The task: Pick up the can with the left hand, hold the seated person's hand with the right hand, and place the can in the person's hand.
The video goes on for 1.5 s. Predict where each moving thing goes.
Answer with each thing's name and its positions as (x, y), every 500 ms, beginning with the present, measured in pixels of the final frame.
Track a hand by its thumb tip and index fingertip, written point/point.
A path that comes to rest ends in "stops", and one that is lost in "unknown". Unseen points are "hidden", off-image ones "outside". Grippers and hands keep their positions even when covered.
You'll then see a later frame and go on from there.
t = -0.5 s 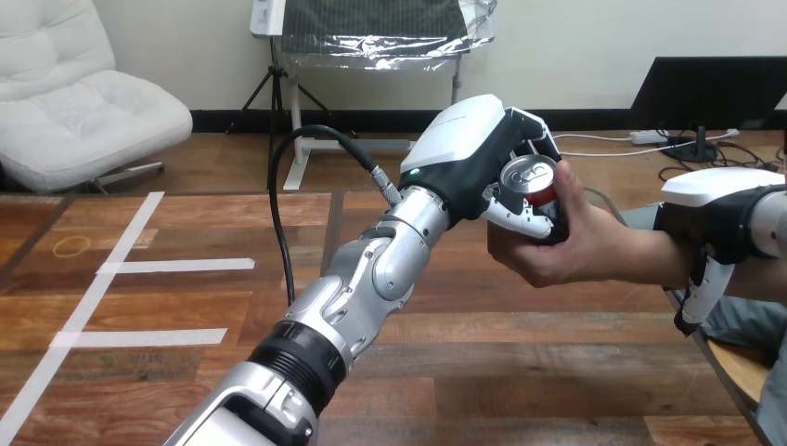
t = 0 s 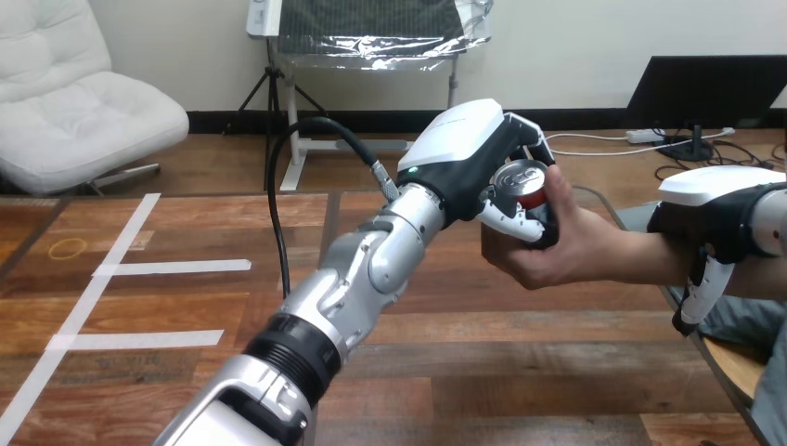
red and silver can: (525, 205) (512, 207) (508, 207) (505, 207)
left robot hand: (550, 235)/(555, 171) (528, 244)/(540, 171) (467, 222)/(478, 152) (407, 199)/(416, 133)
right robot hand: (681, 329)/(649, 229) (687, 330)/(647, 232) (697, 326)/(652, 231) (706, 322)/(658, 231)
person's hand: (553, 168)/(491, 209) (541, 166)/(477, 211) (537, 166)/(476, 208) (533, 166)/(475, 206)

